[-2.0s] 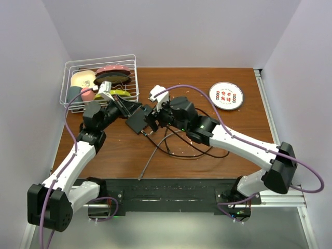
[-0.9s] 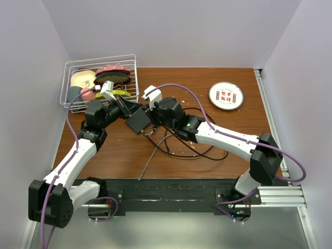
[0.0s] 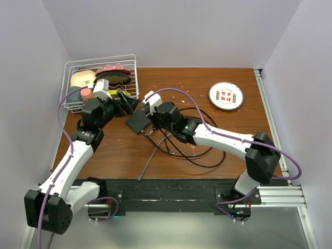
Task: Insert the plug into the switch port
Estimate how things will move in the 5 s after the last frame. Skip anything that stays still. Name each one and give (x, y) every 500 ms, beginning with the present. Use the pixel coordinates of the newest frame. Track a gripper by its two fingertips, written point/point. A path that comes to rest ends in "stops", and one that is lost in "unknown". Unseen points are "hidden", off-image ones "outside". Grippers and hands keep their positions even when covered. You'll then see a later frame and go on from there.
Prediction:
long black cable: (193, 139) (193, 141) (194, 140) (199, 141) (213, 140) (211, 139) (204, 141) (201, 141) stops
long black cable: (184, 141) (184, 141) (185, 141) (191, 142) (200, 145) (200, 144) stops
robot's left gripper: (125, 102)/(139, 100) (121, 105)/(136, 103) (130, 114)/(142, 112) (138, 114)/(148, 113) (139, 112)/(148, 111) (133, 115)/(146, 113) (124, 116)/(137, 114) (121, 115)/(134, 113) (124, 110)/(137, 109) (128, 109)/(139, 109) (130, 107)/(141, 107)
robot's right gripper: (150, 116)/(150, 116) (153, 137)/(153, 137) (155, 131)/(155, 131) (168, 121)/(168, 121) (195, 112)/(195, 112) (184, 113)/(184, 113) (161, 129)/(161, 129) (154, 133)/(154, 133) stops

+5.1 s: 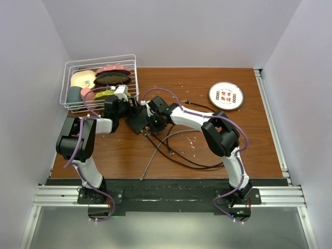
robot's left gripper: (132, 108)/(143, 108) (136, 109)/(146, 110) (138, 110)/(145, 111) stops

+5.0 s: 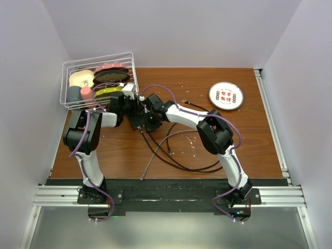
black network switch: (137, 114) (141, 117) (144, 120) stops
long black cable: (197, 142) (199, 139) (201, 137) (202, 136) (202, 136) (202, 136) (202, 136) (202, 136) (202, 136) (200, 135) (200, 134)
long black cable: (196, 144) (198, 142) (200, 139) (201, 138) (201, 138) (201, 138) (201, 138) (201, 138) (201, 138) (200, 136) (200, 135)
grey ethernet cable: (170, 145) (171, 144) (172, 144) (172, 144) (172, 144) (172, 144) (172, 143) (172, 143) (172, 144) (178, 145) (184, 146)
robot's left gripper: (140, 109)/(145, 110) (137, 110)/(142, 111) (131, 122)/(139, 121) (123, 113)/(138, 113) (126, 107)/(140, 110) (142, 113)/(154, 118) stops
robot's right gripper: (148, 130)/(148, 130) (148, 131)/(150, 130) (154, 128)/(164, 125) (158, 119)/(174, 114) (173, 114)/(189, 114) (185, 121)/(194, 122) (186, 126)/(193, 128) (184, 124)/(191, 127) (187, 128)/(194, 131) (188, 124)/(188, 124) (204, 99)/(204, 99)

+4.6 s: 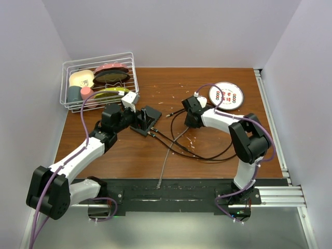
grey ethernet cable: (179, 145) (186, 146) (186, 146) (186, 146) (187, 145) (192, 135) (206, 112) (229, 97) (203, 130) (193, 144) (190, 144)
short black cable: (188, 123) (187, 122) (187, 122) (187, 122) (187, 122) (187, 113) (192, 101) (195, 110) (193, 119) stops
robot's left gripper: (141, 112)/(154, 118) (141, 112)/(153, 118) (140, 111)/(153, 117) (140, 111)/(153, 117) (140, 111)/(153, 117) (140, 110)/(153, 117) (139, 109)/(152, 116) (138, 109)/(151, 116) (139, 112)/(152, 118) (146, 120)/(153, 123) (149, 119)/(153, 122)
robot's right gripper: (190, 125)/(190, 125) (214, 89)/(214, 89) (193, 101)/(210, 103) (188, 126)/(202, 128) (189, 122)/(196, 124) (190, 119)/(190, 119) (209, 84)/(210, 84) (235, 77)/(235, 77) (190, 118)/(190, 118) (171, 133)/(172, 132) (168, 134)/(168, 134)

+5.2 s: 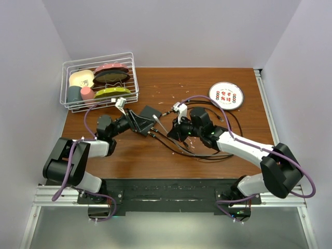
grey ethernet cable: (189, 145) (188, 148) (188, 150) (188, 150) (188, 150) (187, 150) (187, 146) (187, 145) (185, 144) (184, 142) (181, 140)
robot's left gripper: (150, 118)/(153, 120) (153, 117)/(153, 117) (153, 119)/(153, 119) (142, 111)/(145, 112) (130, 111)/(141, 114) (126, 110)/(137, 113) (124, 108)/(136, 111) (137, 109)/(145, 120) (150, 120)/(153, 134) (155, 127)/(156, 134) (156, 130)/(156, 131)
robot's right gripper: (168, 135)/(168, 135) (165, 140)/(165, 140) (158, 138)/(166, 129) (152, 139)/(160, 132) (151, 145)/(156, 138) (157, 142)/(157, 142) (157, 132)/(157, 132) (164, 133)/(164, 133) (162, 141)/(162, 141) (163, 139)/(163, 139) (163, 138)/(164, 130)

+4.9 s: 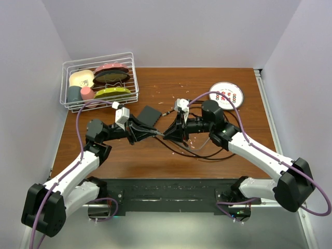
grey ethernet cable: (183, 141) (179, 139) (178, 139) (179, 139) (181, 141) (182, 144) (185, 142) (190, 140) stops
robot's left gripper: (156, 130)/(156, 131) (156, 130)/(157, 131) (156, 130)/(157, 131) (156, 125)/(157, 131) (136, 102)/(148, 110) (129, 104)/(143, 107) (134, 106)/(147, 111) (149, 113)/(157, 120) (142, 111)/(152, 114) (131, 113)/(143, 114) (137, 108)/(148, 109)
robot's right gripper: (163, 138)/(163, 134) (159, 136)/(162, 125) (156, 137)/(159, 127) (157, 132)/(157, 131) (152, 138)/(153, 137) (156, 139)/(156, 138) (158, 136)/(158, 136) (161, 130)/(162, 129) (168, 123)/(169, 122) (162, 126)/(162, 126) (163, 125)/(164, 125)

